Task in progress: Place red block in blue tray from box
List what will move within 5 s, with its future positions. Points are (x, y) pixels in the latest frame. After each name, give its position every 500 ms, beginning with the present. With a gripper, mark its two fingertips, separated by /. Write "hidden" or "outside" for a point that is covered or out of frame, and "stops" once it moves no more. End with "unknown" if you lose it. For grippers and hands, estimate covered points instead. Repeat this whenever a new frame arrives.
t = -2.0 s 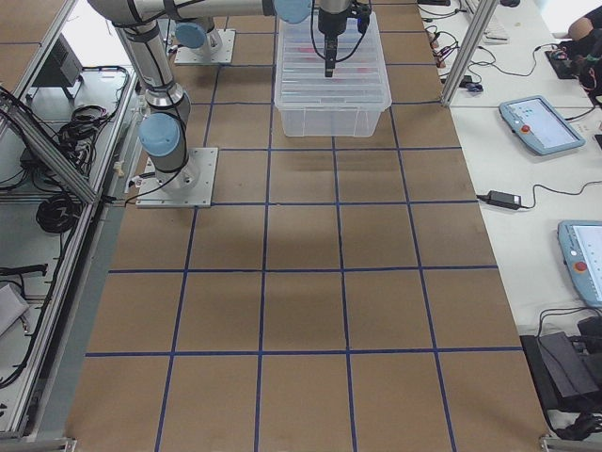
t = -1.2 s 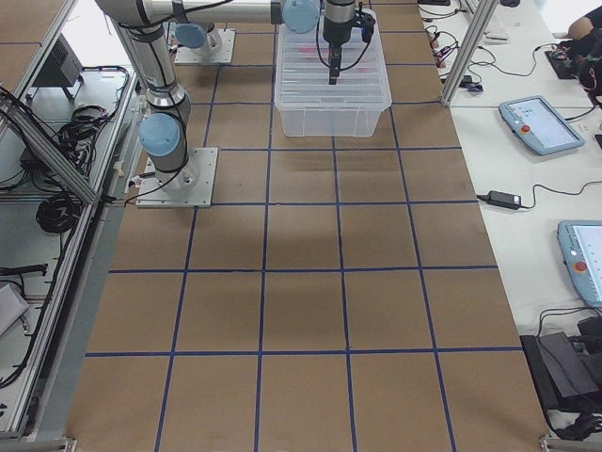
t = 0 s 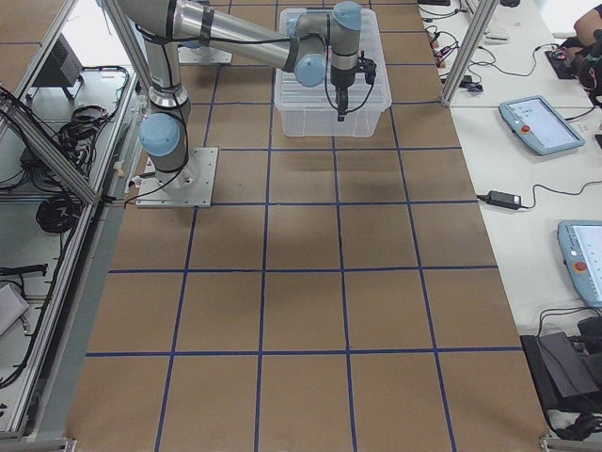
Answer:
clear plastic box lid: (332, 56) (333, 66) (334, 75) (335, 84) (334, 89) stops
robot's left gripper: outside outside outside outside outside outside/(322, 10) (327, 13)/(323, 23) (324, 25)/(322, 35) (325, 31)/(324, 42) (329, 38)/(327, 48) (331, 41)/(329, 52)
robot's right gripper: (339, 103)/(341, 120) (341, 114)/(343, 130) (343, 126)/(345, 141) (345, 138)/(347, 155) (345, 146)/(347, 163) (345, 150)/(347, 168) (344, 151)/(347, 169) (347, 138)/(349, 156) (345, 90)/(349, 107) (334, 62)/(336, 81) (332, 62)/(334, 81)

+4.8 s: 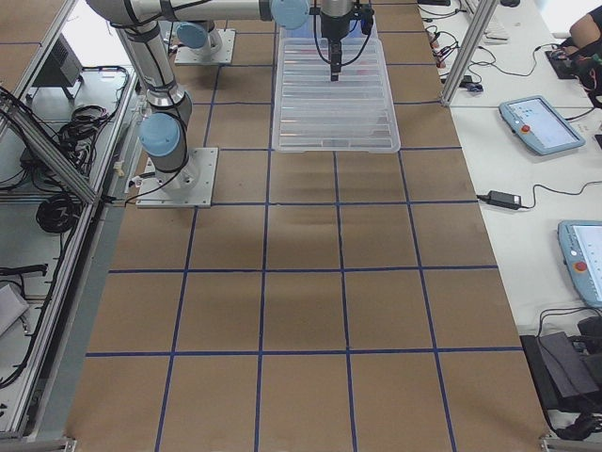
robot's left gripper: (330, 39)/(328, 50) (332, 43)/(330, 54) (333, 50)/(330, 61) (332, 54)/(330, 63) (333, 54)/(332, 59) (337, 39)/(337, 43) (335, 13)/(336, 17) outside (329, 8)/(329, 11) (326, 17)/(326, 21) outside/(327, 2)
robot's right gripper: (333, 61)/(334, 80) (332, 62)/(334, 81) (332, 63)/(334, 82) (333, 63)/(335, 82) (333, 68)/(335, 86) (341, 75)/(342, 94) (342, 113)/(344, 135) (335, 146)/(339, 169) (327, 156)/(331, 179) (327, 157)/(331, 179) (328, 152)/(332, 174)

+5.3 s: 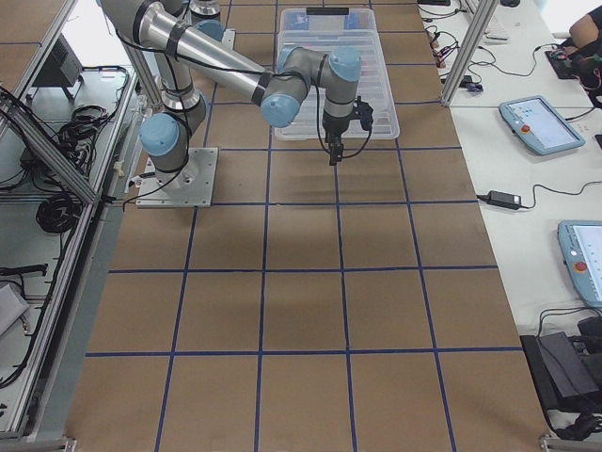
clear plastic box lid: (335, 83) (333, 67) (333, 62) (332, 60) stops
robot's right gripper: (329, 141)/(333, 163) (329, 122)/(332, 141) (328, 111)/(332, 129) (331, 104)/(337, 123) (335, 65)/(340, 84) (327, 53)/(332, 71) stops

